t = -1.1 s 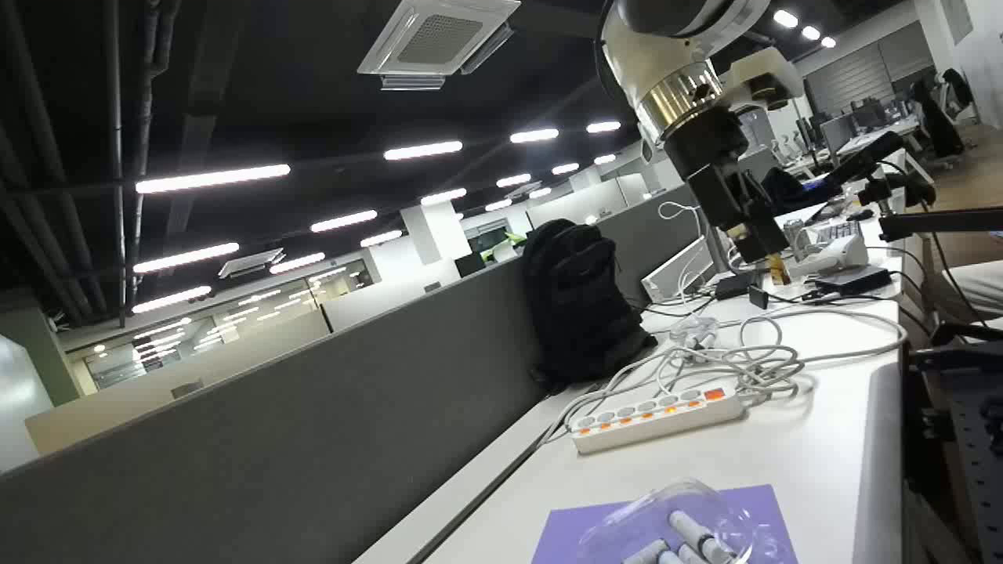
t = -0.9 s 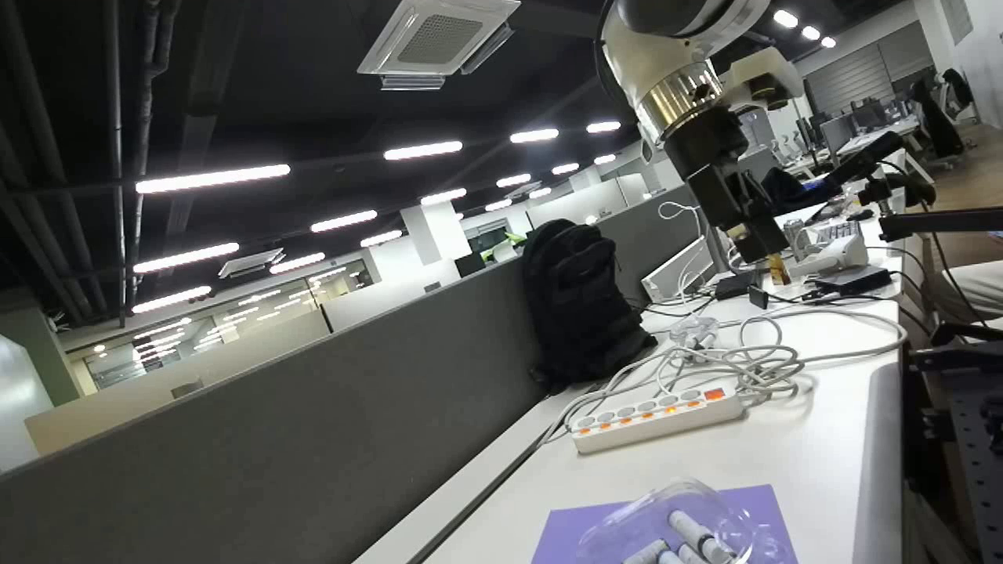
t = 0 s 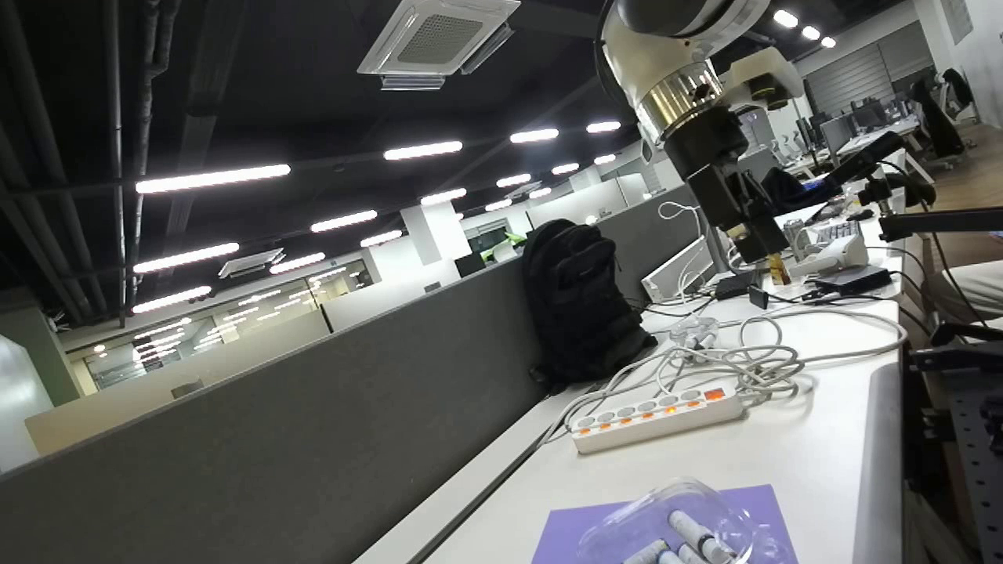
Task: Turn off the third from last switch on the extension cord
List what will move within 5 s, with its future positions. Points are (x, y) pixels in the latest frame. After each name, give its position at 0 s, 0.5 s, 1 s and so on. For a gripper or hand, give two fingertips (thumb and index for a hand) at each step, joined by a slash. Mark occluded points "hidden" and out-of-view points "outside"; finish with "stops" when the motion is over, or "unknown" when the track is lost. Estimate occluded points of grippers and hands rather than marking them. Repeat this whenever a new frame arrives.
human hand: outside outside outside (992, 186)/(981, 193) outside (983, 154)/(970, 158) outside outside outside outside outside
gripper: (775, 251)/(756, 259) (761, 255)/(741, 264) (709, 265)/(689, 281) (681, 284)/(664, 297) (661, 313)/(655, 316) (653, 328)/(653, 328) (652, 334)/(652, 334) (664, 355)/(664, 355) (681, 366)/(681, 366) (673, 376)/(673, 376) (671, 398)/(670, 398)

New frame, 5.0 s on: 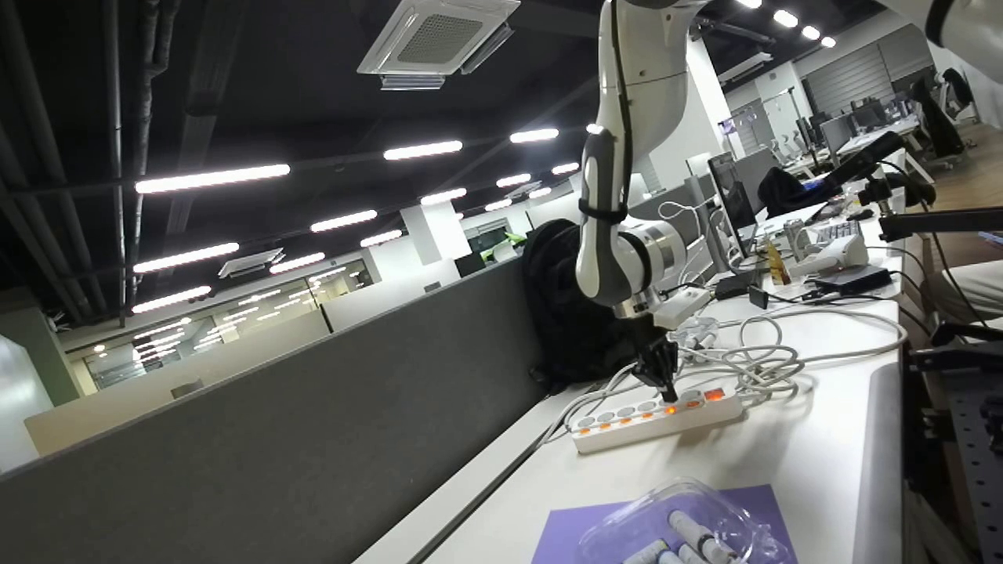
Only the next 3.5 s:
white power strip with orange switches: (657, 420) (657, 420) (657, 420) (656, 419) (645, 418) (626, 428) (617, 440) (617, 443)
gripper: (671, 398)/(670, 398) (672, 405)/(671, 405) (672, 405)/(672, 405) (672, 405)/(672, 405) (664, 403)/(664, 403) (642, 411)/(642, 412) (626, 437)/(625, 437) unknown

